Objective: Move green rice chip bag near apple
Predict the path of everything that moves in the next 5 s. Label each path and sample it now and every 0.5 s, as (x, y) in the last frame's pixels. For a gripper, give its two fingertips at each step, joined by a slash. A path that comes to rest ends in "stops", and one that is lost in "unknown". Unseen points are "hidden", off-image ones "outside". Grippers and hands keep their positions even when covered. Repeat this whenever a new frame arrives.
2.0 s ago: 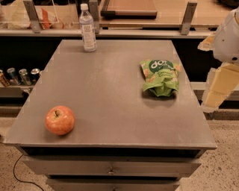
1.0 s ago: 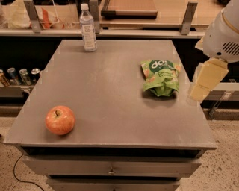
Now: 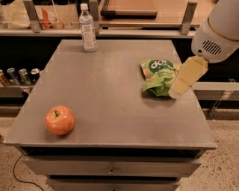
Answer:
green rice chip bag: (161, 77) (161, 77) (161, 77) (161, 77) (161, 77) (160, 78) (160, 78) (160, 78) (161, 78) (162, 69) (163, 61)
robot gripper: (173, 95)/(195, 46) (161, 81)/(189, 43) (150, 73)/(189, 47) (146, 75)/(190, 58) (141, 76)/(183, 65) (144, 80)/(177, 69) (146, 81)/(175, 72) (150, 81)/(169, 72) (151, 80)/(167, 72) (154, 69)/(167, 61) (157, 58)/(167, 50)

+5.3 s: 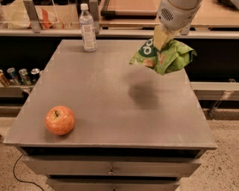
green rice chip bag: (163, 56) (162, 53) (159, 53) (138, 55) (111, 58) (91, 61) (78, 64) (73, 70) (68, 76) (65, 81) (66, 90)
robot gripper: (159, 50)/(167, 43) (158, 47)/(166, 40) (155, 47)/(163, 40) (133, 50)/(140, 42) (105, 52)/(111, 44) (83, 55)/(88, 47) (69, 59)/(74, 51) (64, 65)/(69, 56) (60, 70)/(65, 62) (57, 75)/(61, 66) (53, 80)/(60, 64)

